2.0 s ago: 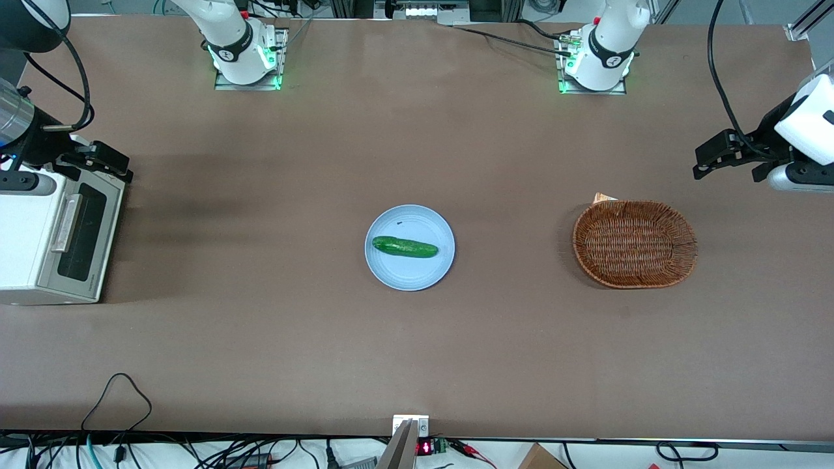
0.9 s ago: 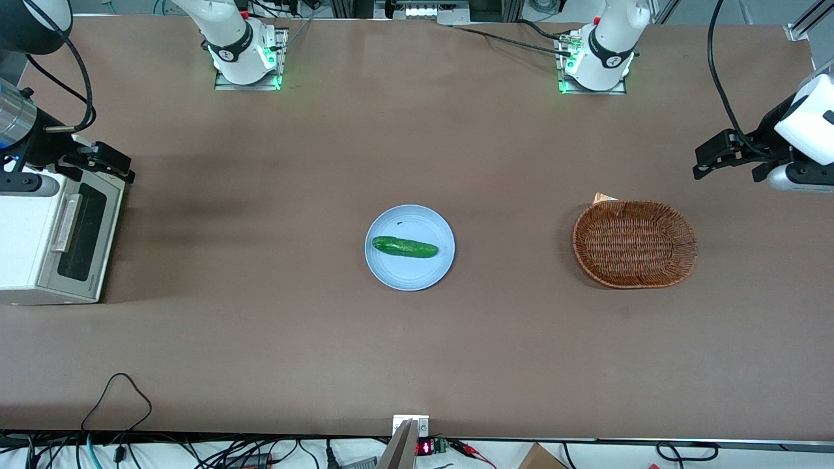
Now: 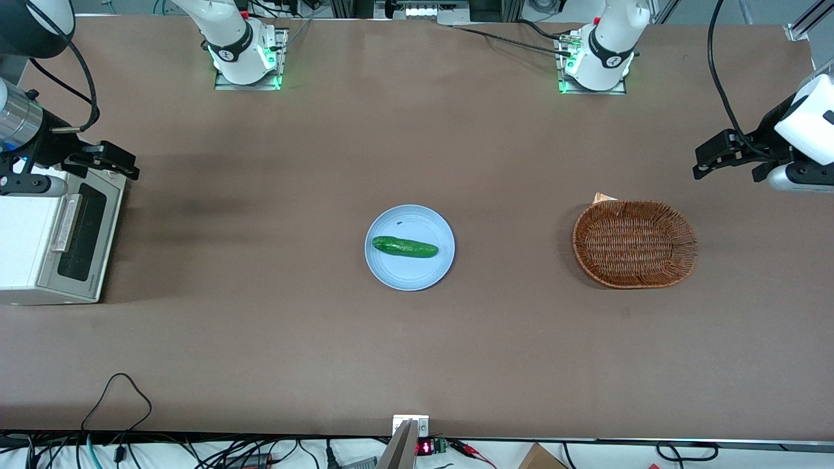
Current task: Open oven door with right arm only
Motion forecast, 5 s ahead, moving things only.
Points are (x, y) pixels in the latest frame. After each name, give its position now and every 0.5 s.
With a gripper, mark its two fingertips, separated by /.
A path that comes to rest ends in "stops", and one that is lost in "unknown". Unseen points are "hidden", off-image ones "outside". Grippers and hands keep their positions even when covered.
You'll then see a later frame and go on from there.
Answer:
gripper: (87, 174)/(134, 175) (90, 175)/(136, 176) (103, 178)/(133, 179) (120, 178)/(121, 178) (121, 174)/(122, 174) (90, 158)/(91, 158) (37, 175)/(38, 175) (16, 202)/(17, 203) (42, 224)/(43, 224) (51, 227)/(52, 227) (55, 226)/(56, 226)

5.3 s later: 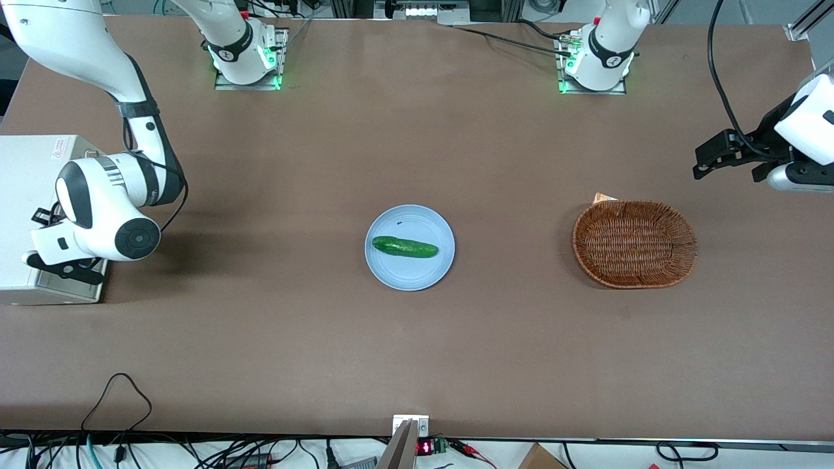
toaster oven door: (79, 236) (81, 236) (87, 237) (98, 237) (111, 239) (124, 240) (131, 241) (135, 243) stops
gripper: (56, 226)/(57, 227) (59, 228)/(60, 228) (64, 229)/(65, 230) (100, 233)/(101, 234) (120, 237)/(121, 237) (142, 242)/(142, 242) (158, 247)/(159, 247) (169, 250)/(169, 250) (177, 246)/(178, 246) (191, 250)/(191, 250) (188, 241)/(202, 245)

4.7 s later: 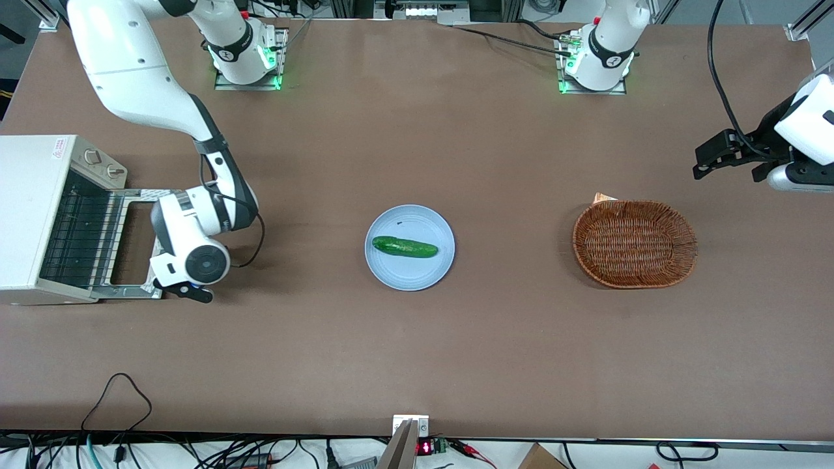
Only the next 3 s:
gripper: (195, 250)/(197, 251) (178, 233)/(203, 240) (125, 204)/(166, 214) (91, 181)/(137, 187) (103, 174)/(149, 178) stops

